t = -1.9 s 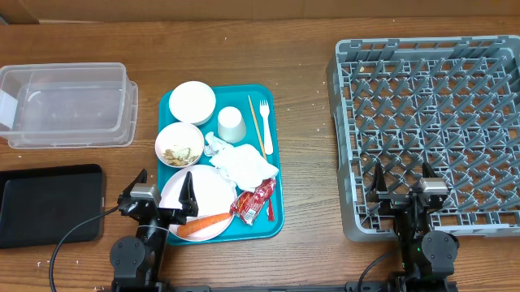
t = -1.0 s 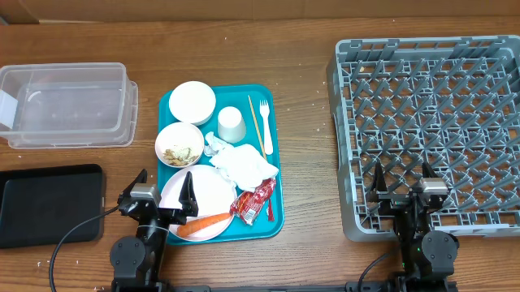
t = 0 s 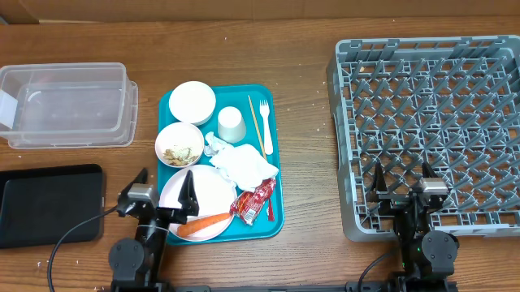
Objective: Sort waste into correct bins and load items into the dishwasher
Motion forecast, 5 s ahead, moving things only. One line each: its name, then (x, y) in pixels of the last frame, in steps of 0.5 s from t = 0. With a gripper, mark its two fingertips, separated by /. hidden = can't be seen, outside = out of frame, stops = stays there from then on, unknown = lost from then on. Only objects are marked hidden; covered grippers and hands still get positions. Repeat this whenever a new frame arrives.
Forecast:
orange carrot: (203, 224) (203, 224) (203, 224) (203, 224) (203, 224) (203, 224) (203, 224) (203, 224) (203, 220) (202, 216) (202, 213)
robot's left gripper: (148, 169)/(189, 171) (193, 178)/(212, 185) (178, 175)/(208, 171) (174, 244)/(184, 199) (176, 238)/(176, 192) (186, 229)/(187, 186) (204, 232)/(212, 194) (195, 240)/(200, 200) (198, 239)/(202, 202) (201, 226)/(203, 200) (201, 223)/(203, 205)

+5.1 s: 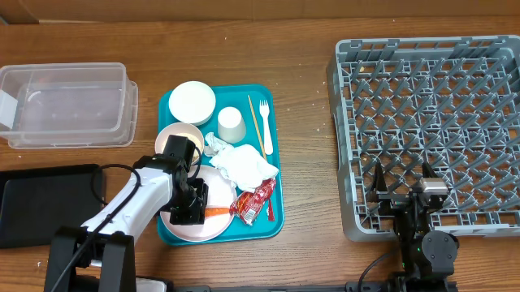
orange carrot: (201, 213) (202, 213) (199, 211) (171, 200) (90, 193) (62, 190) (60, 183) stops
robot's left gripper: (201, 222)/(203, 206) (200, 220)/(203, 209) (198, 221)/(201, 214) (165, 203)/(168, 196) (83, 200)/(81, 192) (46, 214)/(33, 176) (91, 165)/(97, 124) (180, 139)/(218, 124) (176, 148)/(209, 145) (175, 147)/(201, 145) (177, 145)/(203, 144)

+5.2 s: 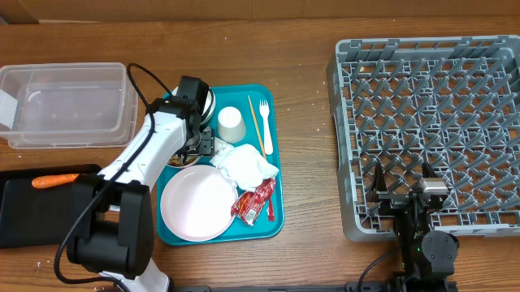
small pink bowl: (180, 144) (180, 144) (179, 145) (178, 143) (175, 139) (153, 140) (81, 168) (46, 186) (38, 184) (34, 179) (35, 179)
rice and peanut scraps: (180, 152) (180, 152) (180, 153) (178, 151) (176, 146) (152, 146) (81, 173) (47, 196) (42, 205) (44, 211) (49, 213)
robot's left gripper: (178, 149)/(205, 149) (188, 148)/(208, 149) (191, 153)/(210, 155) (194, 153)/(201, 153) (198, 148)/(198, 148) (184, 132)/(185, 132) (88, 139)/(88, 139) (36, 175)/(36, 174) (36, 167)/(36, 166) (30, 165)/(30, 165) (33, 170)/(33, 170)

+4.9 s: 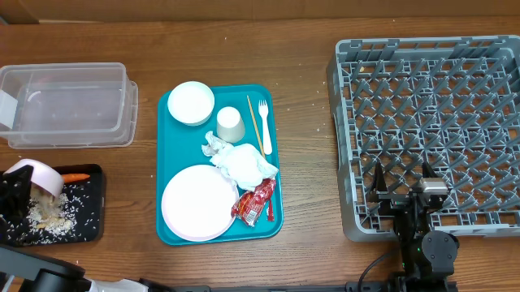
small pink bowl: (35, 179) (35, 176) (37, 179) (37, 180) (38, 171) (37, 168) (36, 169) (35, 166) (58, 169) (108, 157) (158, 146)
robot's left gripper: (30, 168)/(30, 168) (32, 166)/(32, 166) (35, 169)/(34, 169) (39, 172)/(39, 172) (37, 164)/(37, 164) (30, 165)/(30, 165) (26, 162)/(26, 162) (25, 160)/(25, 160) (49, 158)/(49, 158) (142, 118)/(142, 118) (203, 134)/(203, 134)

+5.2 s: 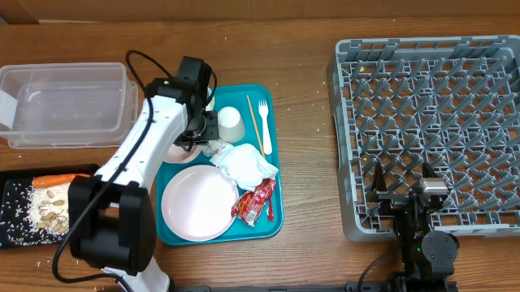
red snack wrapper: (253, 201) (253, 201) (253, 201) (253, 201) (253, 201) (253, 201) (255, 202) (257, 192) (259, 168) (244, 145) (162, 124)
crumpled white napkin: (243, 165) (243, 165) (243, 165) (243, 165) (243, 165) (243, 165) (243, 165) (245, 163) (251, 159) (256, 157) (256, 157)
robot's left gripper: (201, 139)/(202, 139) (195, 139)/(207, 138) (194, 130)/(222, 128) (232, 170)/(261, 169) (219, 197)/(245, 201) (227, 206)/(253, 212) (233, 212)/(252, 216) (240, 218)/(240, 218) (261, 185)/(261, 185) (231, 156)/(232, 156) (102, 94)/(103, 93)

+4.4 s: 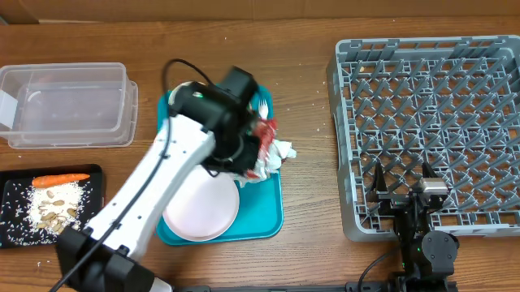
red snack wrapper: (260, 149) (178, 129) (96, 108) hidden hidden (95, 110) stops
crumpled white napkin: (256, 157) (256, 157) (256, 157) (256, 157) (256, 157) (256, 157) (256, 157) (256, 157) (256, 157) (261, 158) (263, 143)
robot's left gripper: (244, 169)/(244, 169) (125, 97)/(125, 97) (80, 109)/(85, 90) (123, 96)/(135, 69) (211, 142)/(242, 132) (226, 169)/(259, 154) (234, 171)/(260, 153) (235, 166)/(257, 148) (235, 166)/(253, 151) (243, 159)/(244, 159) (251, 144)/(251, 144)

